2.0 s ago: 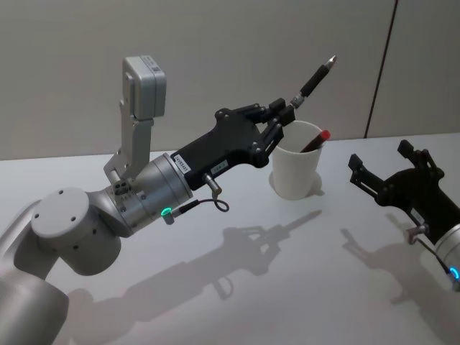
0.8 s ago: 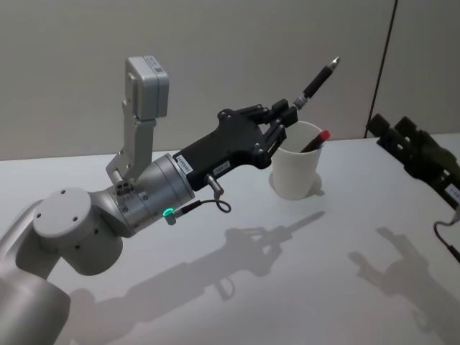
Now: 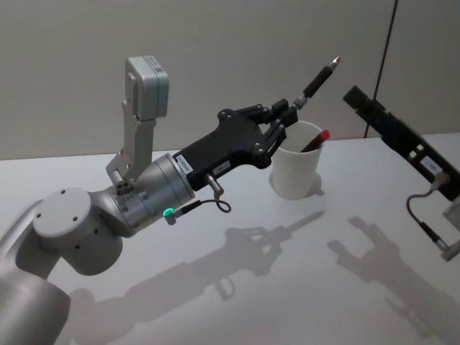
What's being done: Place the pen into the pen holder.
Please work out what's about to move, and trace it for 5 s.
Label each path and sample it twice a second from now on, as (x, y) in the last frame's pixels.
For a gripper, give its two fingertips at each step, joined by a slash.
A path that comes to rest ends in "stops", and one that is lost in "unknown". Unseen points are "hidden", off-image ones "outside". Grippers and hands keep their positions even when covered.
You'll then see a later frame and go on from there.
robot's left gripper: (288, 109)/(294, 113) (288, 109)/(294, 113) (288, 109)/(294, 113) (288, 109)/(294, 113) (288, 109)/(294, 113) (288, 109)/(294, 113) (288, 109)/(294, 113) (288, 109)/(294, 113) (288, 109)/(294, 113) (288, 109)/(294, 113) (285, 102)/(302, 117)
robot's right gripper: (351, 92)/(371, 103) (326, 88)/(346, 99) (308, 84)/(328, 95) (288, 79)/(309, 91) (293, 79)/(314, 91) (299, 74)/(319, 88) (302, 67)/(323, 83) (305, 66)/(320, 78) (312, 71)/(316, 75) stops

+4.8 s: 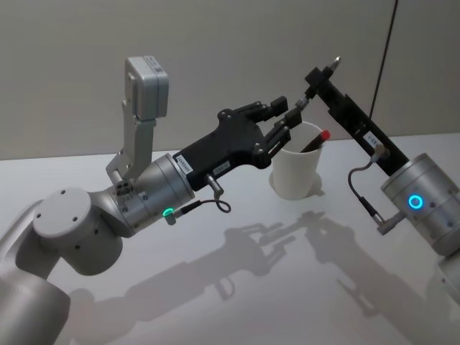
black pen with silver tip: (303, 102) (306, 101) (317, 98) (352, 85) (364, 67) (340, 66) (326, 72) (313, 78) (308, 98) (307, 125) (304, 148)
robot's left gripper: (287, 105)/(298, 115) (281, 98)/(308, 122) (275, 94)/(313, 127) stops
robot's right gripper: (314, 73)/(317, 75) (314, 73)/(317, 75) (329, 69)/(332, 71) (370, 54)/(375, 56) (373, 36)/(378, 36) (345, 38)/(350, 37) (324, 47)/(330, 44) (308, 55)/(314, 52) (304, 70)/(310, 67) (305, 88)/(312, 84) (295, 98)/(319, 82)

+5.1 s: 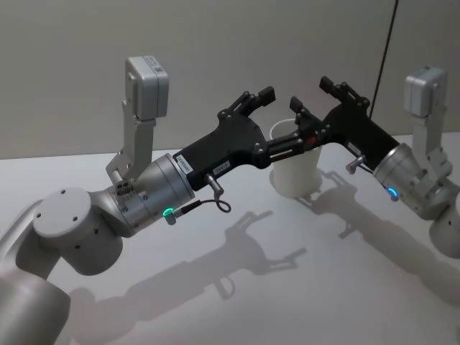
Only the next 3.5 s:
robot's left gripper: (275, 94)/(313, 127) (275, 94)/(313, 127) (275, 94)/(313, 127) (263, 101)/(303, 131) (237, 112)/(279, 139) (210, 119)/(254, 144) (191, 121)/(237, 145) (191, 121)/(237, 145)
robot's right gripper: (294, 99)/(320, 82) (299, 95)/(338, 71) (332, 79)/(374, 60) (342, 85)/(386, 68) (344, 112)/(389, 96) (349, 142)/(396, 126) (354, 159)/(403, 144) (354, 159)/(403, 144)

